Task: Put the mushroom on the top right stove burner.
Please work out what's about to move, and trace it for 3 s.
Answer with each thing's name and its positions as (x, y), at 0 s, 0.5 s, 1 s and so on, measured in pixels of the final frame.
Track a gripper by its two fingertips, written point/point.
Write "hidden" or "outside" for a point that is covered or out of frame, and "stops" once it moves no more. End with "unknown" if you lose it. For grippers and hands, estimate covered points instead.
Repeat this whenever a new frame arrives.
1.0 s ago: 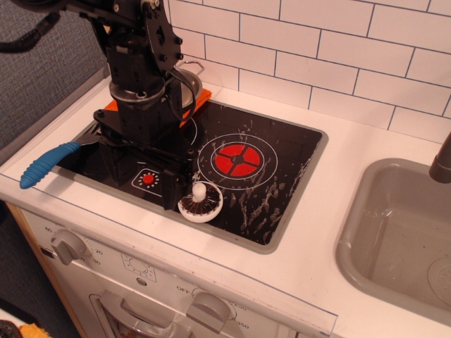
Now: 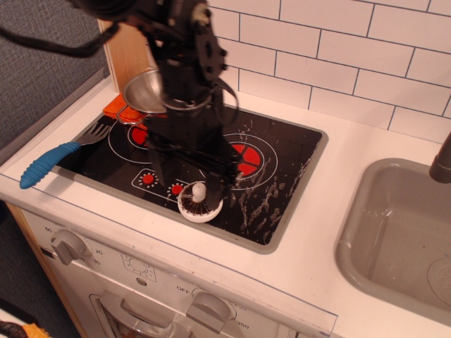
toy mushroom: (200, 202) (201, 201) (203, 200) (244, 158) (283, 136) (284, 139) (285, 143)
black robot gripper: (163, 184)/(213, 208) (183, 186)/(220, 203) (196, 192)/(214, 199) (239, 150)/(255, 157) (276, 127)/(293, 134) (271, 107)/(302, 120) (265, 87)/(311, 106)

